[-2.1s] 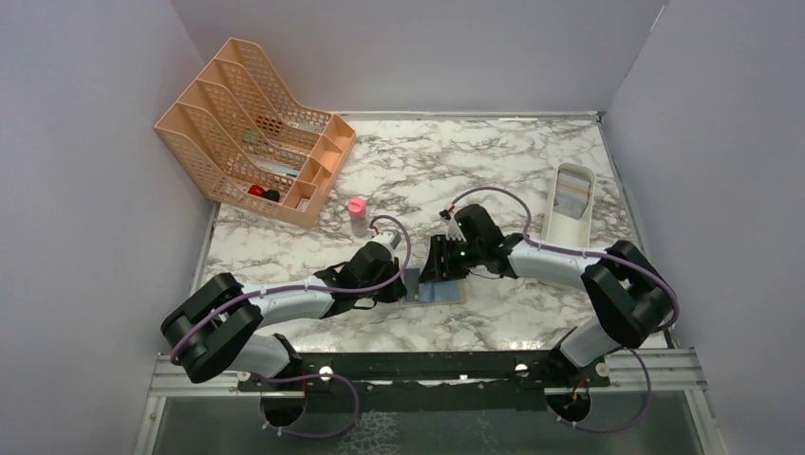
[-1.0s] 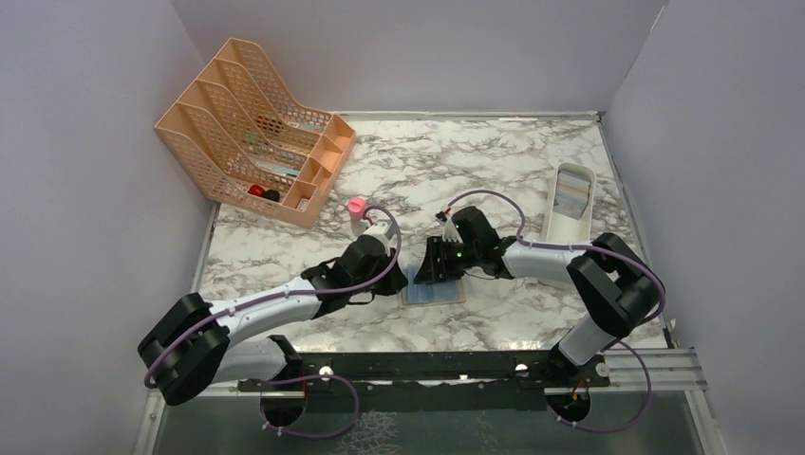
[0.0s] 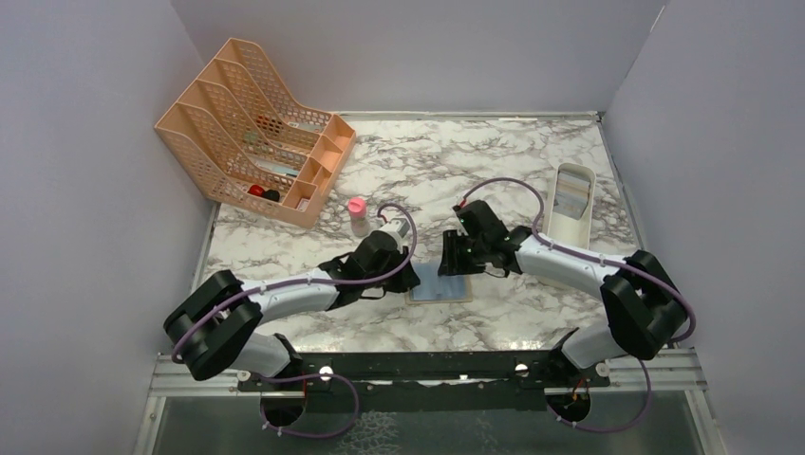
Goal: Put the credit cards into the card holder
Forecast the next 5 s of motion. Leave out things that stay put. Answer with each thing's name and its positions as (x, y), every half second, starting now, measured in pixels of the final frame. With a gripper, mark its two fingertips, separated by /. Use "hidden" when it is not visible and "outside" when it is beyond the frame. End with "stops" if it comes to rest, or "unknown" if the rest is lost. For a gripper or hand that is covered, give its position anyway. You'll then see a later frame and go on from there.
robot's left gripper: (418, 281)/(419, 281) (438, 276)/(439, 276) (445, 280)/(446, 280) (445, 270)/(448, 270) (421, 256)/(431, 260) (411, 261)/(421, 266) stops
robot's right gripper: (440, 273)/(454, 272) (455, 255)/(472, 253) (517, 188)/(536, 191) (556, 169)/(575, 168) (577, 175)/(594, 165) (572, 195)/(584, 183) (567, 210)/(577, 197) (573, 201)/(580, 192) (577, 194)/(579, 191) stops

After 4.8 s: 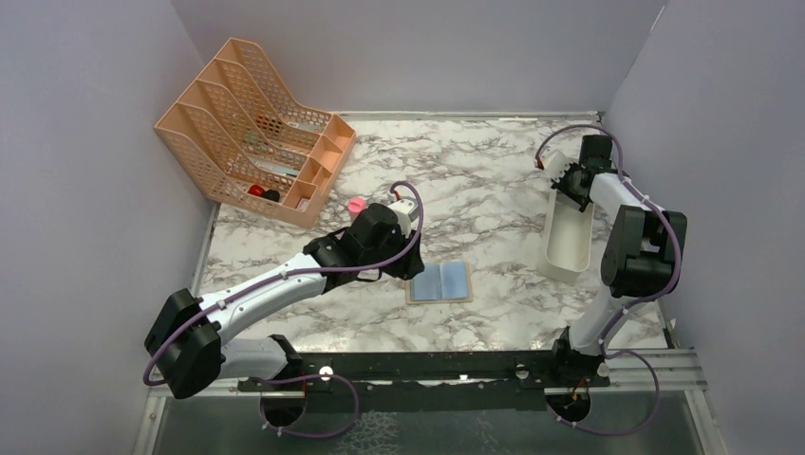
silver credit card: hidden hidden hidden (560, 162) (511, 185) (464, 243) (446, 278) stops
robot's left gripper: (413, 262)/(423, 267) (413, 262)/(423, 267) (413, 261)/(423, 267) (413, 262)/(423, 267) (419, 272)/(423, 273) (421, 277)/(421, 277) (410, 284)/(410, 284) (409, 285)/(409, 285) (404, 288)/(404, 288) (414, 276)/(415, 276) (408, 281)/(409, 281)
robot's right gripper: (578, 194)/(579, 194) (579, 190)/(579, 190) (576, 194)/(576, 194) (566, 171)/(566, 171) (513, 183)/(513, 183) (469, 249)/(469, 249) (451, 284)/(451, 284) (450, 289)/(450, 289) (450, 287)/(450, 287) stops

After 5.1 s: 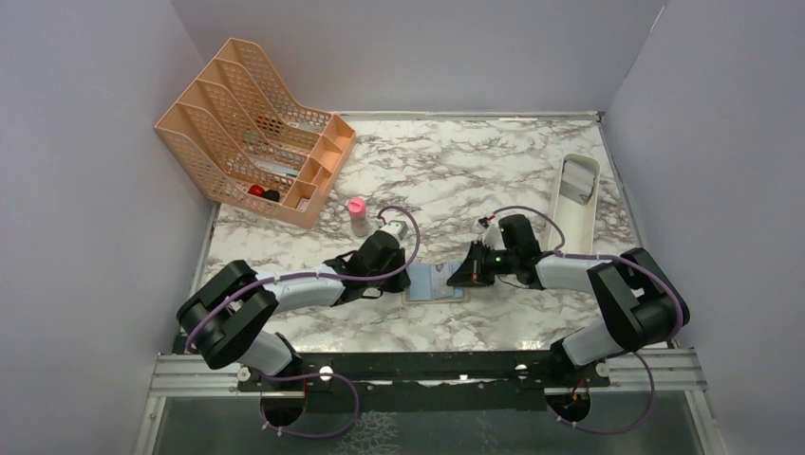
robot's right gripper: (448, 282)/(448, 282) (448, 280)/(448, 280) (448, 282)/(448, 282) (445, 283)/(445, 283) (444, 284)/(444, 284) (442, 285)/(442, 285) (441, 284)/(441, 284) (439, 272)/(439, 272) stops

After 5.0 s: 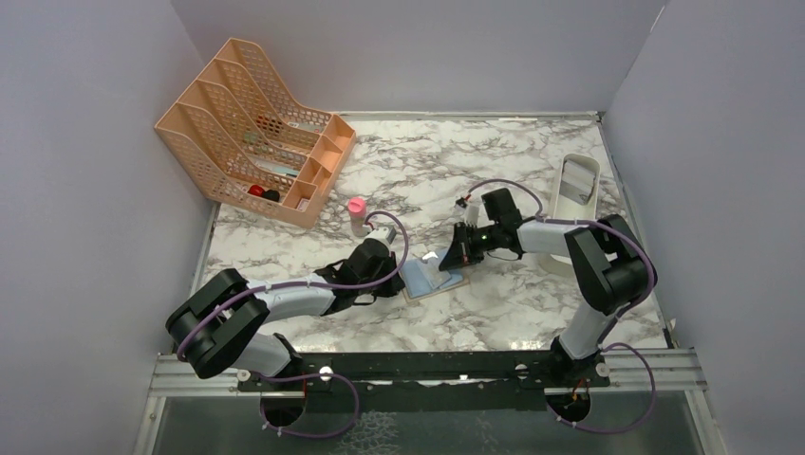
robot's right gripper: (442, 267)/(442, 267) (440, 273)/(440, 273) (442, 271)/(447, 272) (443, 274)/(447, 275) (442, 269)/(448, 270) (433, 276)/(439, 277) (427, 276)/(432, 277) (426, 271)/(433, 271) (441, 258)/(453, 257) (445, 264)/(456, 263) (447, 264)/(452, 264)

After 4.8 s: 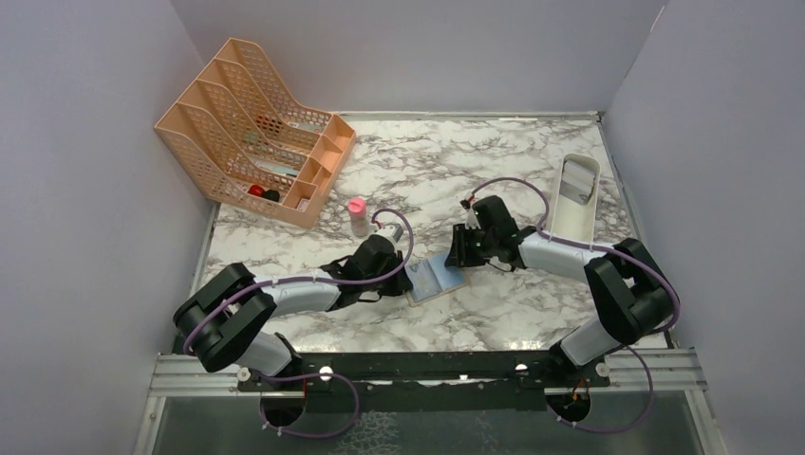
robot's right gripper: (446, 264)/(454, 263) (441, 264)/(448, 264) (433, 268)/(439, 268) (424, 280)/(429, 281) (438, 224)/(446, 222) (508, 176)/(518, 174) (574, 180)/(585, 176) (580, 188)/(591, 181) (572, 195)/(581, 186) (573, 189)/(580, 181) (575, 186)/(579, 181)

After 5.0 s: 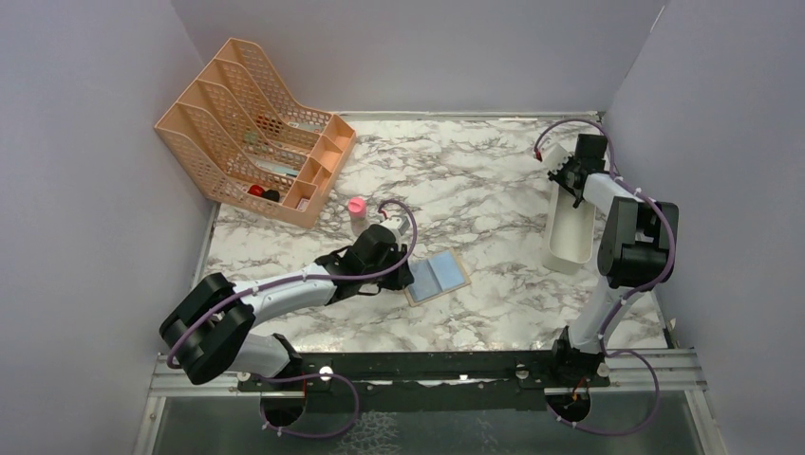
gray credit card with dark markings: hidden hidden hidden (557, 167) (509, 174) (481, 208) (455, 244) (437, 268) (437, 267) (438, 267) (443, 270)
robot's right gripper: (575, 186)/(580, 181) (576, 183)/(580, 180) (578, 179)/(578, 179) (563, 171)/(563, 171) (517, 172)/(517, 172) (464, 239)/(464, 239) (446, 260)/(446, 260) (443, 269)/(443, 269) (443, 270)/(443, 270) (444, 261)/(444, 261) (448, 258)/(448, 258)

